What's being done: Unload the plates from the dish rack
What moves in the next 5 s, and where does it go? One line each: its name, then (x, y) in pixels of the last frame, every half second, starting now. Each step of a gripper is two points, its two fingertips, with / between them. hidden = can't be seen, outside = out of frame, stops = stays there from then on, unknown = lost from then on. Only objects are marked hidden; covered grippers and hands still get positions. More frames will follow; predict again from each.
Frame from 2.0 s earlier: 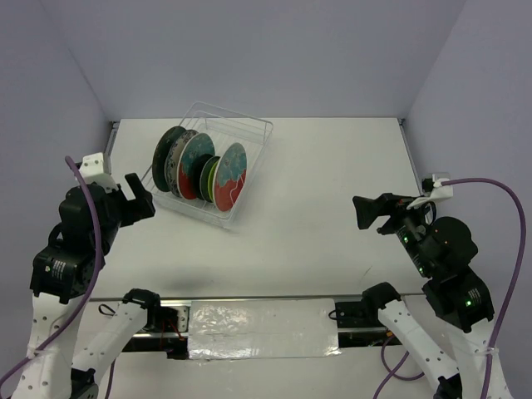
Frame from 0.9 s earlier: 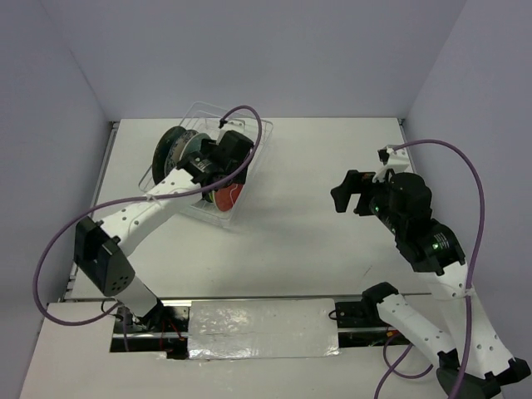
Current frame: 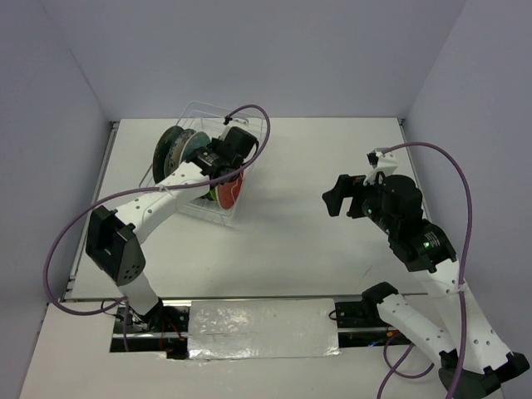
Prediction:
red and teal flower plate: (230, 175) (221, 172) (229, 164) (256, 175) (268, 178) (302, 165) (327, 152) (329, 146) stops
robot's left gripper: (218, 165)/(218, 165) (207, 160)/(207, 160) (200, 158)/(200, 158) (230, 177)/(230, 177) (233, 173)/(233, 173) (204, 146)/(227, 141) (164, 167)/(196, 166) (167, 174)/(198, 175) (163, 151)/(194, 147) (175, 147)/(197, 148) (180, 154)/(185, 155)
robot's right gripper: (324, 194)/(353, 191) (322, 192)/(351, 189) (299, 184)/(322, 178) (291, 177)/(302, 170) (303, 178)/(304, 178) (328, 171)/(328, 171) (352, 169)/(352, 170) (347, 153)/(351, 162) (355, 145)/(373, 164) (316, 167)/(342, 174) (315, 166)/(343, 171)

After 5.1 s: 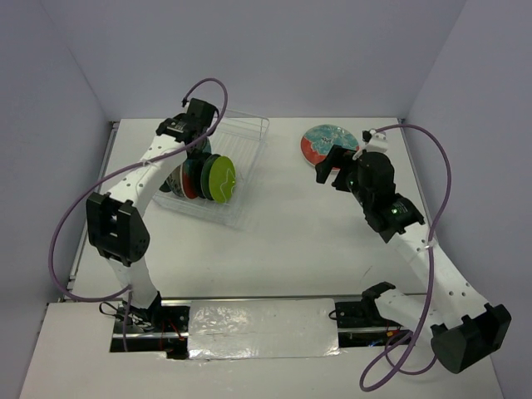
red and teal flower plate: (196, 165) (193, 158) (186, 144) (232, 170) (263, 180) (327, 151) (335, 135) (329, 138) (331, 145) stops
robot's left gripper: (181, 154)/(186, 155) (183, 155)/(186, 155) (171, 127)/(173, 127) (205, 161)/(208, 161) (230, 164)/(236, 165) (186, 156)/(214, 155) (176, 183)/(206, 187) stops
robot's right gripper: (318, 165)/(345, 170) (319, 164)/(346, 170) (317, 165)/(345, 170) (280, 169)/(298, 162) (289, 175)/(290, 175) (345, 159)/(346, 160) (348, 140)/(349, 141) (340, 142)/(343, 150) (336, 141)/(351, 158) (333, 153)/(353, 165) (328, 155)/(349, 166)

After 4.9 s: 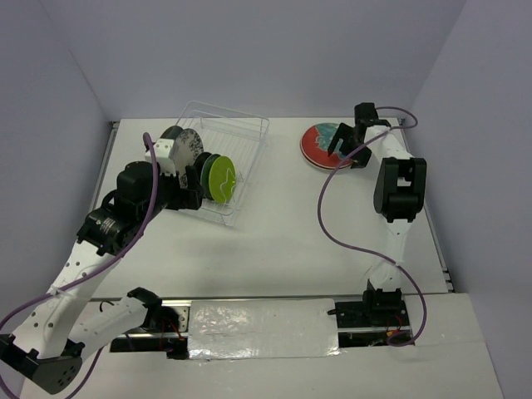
white plate with blue floral rim: (183, 162) (183, 162) (183, 162) (183, 162) (183, 162) (183, 162) (185, 158) (191, 146) (223, 158) (258, 169) (296, 163)
robot's left gripper: (174, 185)/(204, 189) (173, 185)/(203, 188) (161, 158)/(194, 155) (166, 139)/(188, 139) (169, 145)/(179, 146) (168, 148)/(173, 149) (168, 151)/(171, 151) (159, 127)/(161, 127) (188, 157)/(190, 157) (226, 167)/(227, 167) (196, 148)/(221, 145)
robot's right gripper: (329, 156)/(351, 167) (327, 156)/(348, 167) (325, 168)/(348, 178) (301, 183)/(326, 183) (296, 193)/(320, 191) (296, 192)/(320, 189) (297, 191)/(322, 189) (299, 191)/(323, 189) (285, 185)/(302, 179) (292, 180)/(294, 179) (321, 177)/(322, 177)

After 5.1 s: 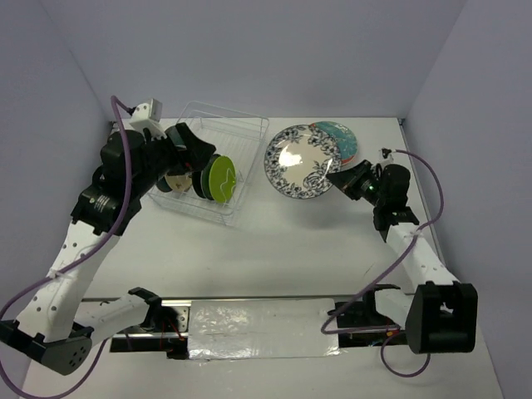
white plate with blue floral rim: (303, 161) (330, 142) (329, 140) (327, 143) (327, 143) (327, 143) (326, 141) stops
robot's left gripper: (188, 150)/(214, 146) (164, 180)/(195, 180) (164, 185)/(195, 187) (164, 185)/(195, 186) (163, 185)/(194, 187) (163, 185)/(194, 187) (159, 177)/(190, 176) (162, 178)/(192, 177) (164, 178)/(194, 178) (163, 179)/(193, 178) (155, 169)/(186, 166)
robot's right gripper: (328, 175)/(329, 175) (348, 156)/(349, 157) (346, 154)/(346, 155) (341, 145)/(346, 158) (335, 142)/(347, 160) (336, 146)/(352, 165) (329, 147)/(344, 165) (331, 151)/(349, 167) (332, 146)/(350, 162) (328, 143)/(345, 160) (324, 154)/(342, 170)

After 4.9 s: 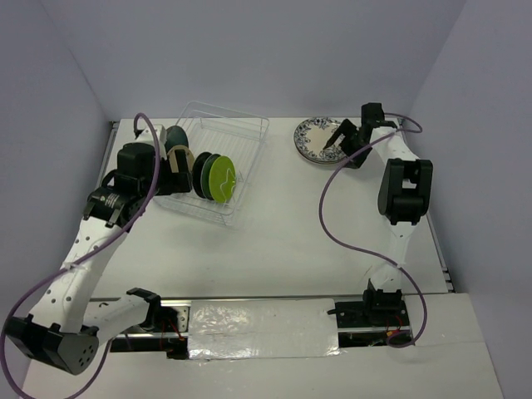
large dark teal plate: (170, 159) (170, 159) (170, 159) (170, 159) (168, 159) (161, 154) (161, 139) (202, 152) (260, 175) (305, 157) (321, 131)
robot's left gripper: (160, 178)/(190, 176) (145, 142)/(177, 138) (149, 147)/(169, 149) (151, 154)/(157, 154) (152, 156)/(156, 156) (141, 146)/(144, 147) (121, 133)/(124, 132) (201, 168)/(202, 168) (220, 178)/(221, 178) (174, 165)/(200, 164) (169, 200)/(196, 200)
robot's right gripper: (324, 149)/(342, 165) (310, 163)/(330, 173) (291, 187)/(311, 188) (291, 185)/(312, 185) (291, 188)/(311, 187) (289, 190)/(309, 190) (288, 188)/(308, 188) (272, 181)/(286, 174) (278, 177)/(279, 176) (319, 167)/(320, 168) (341, 131)/(342, 132)

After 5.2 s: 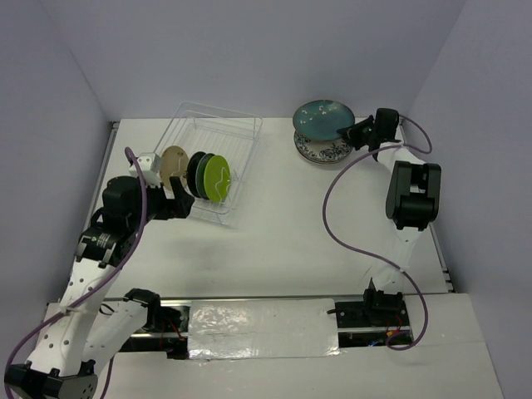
large dark teal plate: (323, 121) (322, 132) (323, 137) stops
small lime green plate: (217, 179) (217, 179) (217, 179) (217, 179) (217, 179) (217, 179) (217, 179) (217, 176) (225, 169) (253, 167) (274, 182)
robot's left gripper: (166, 197)/(193, 197) (165, 196)/(193, 197) (165, 196)/(193, 197) (166, 196)/(193, 197) (158, 188)/(187, 185) (191, 168)/(213, 168) (202, 169)/(213, 169) (204, 170)/(207, 170) (201, 152)/(202, 152) (234, 166)/(235, 167) (249, 179)/(255, 180)
robot's right gripper: (339, 131)/(339, 132) (336, 143)/(337, 144) (335, 138)/(339, 151) (339, 136)/(352, 155) (344, 145)/(364, 162) (311, 181)/(336, 185) (310, 192)/(333, 194) (307, 194)/(330, 195) (308, 191)/(332, 193) (284, 191)/(299, 187) (291, 184)/(291, 184)

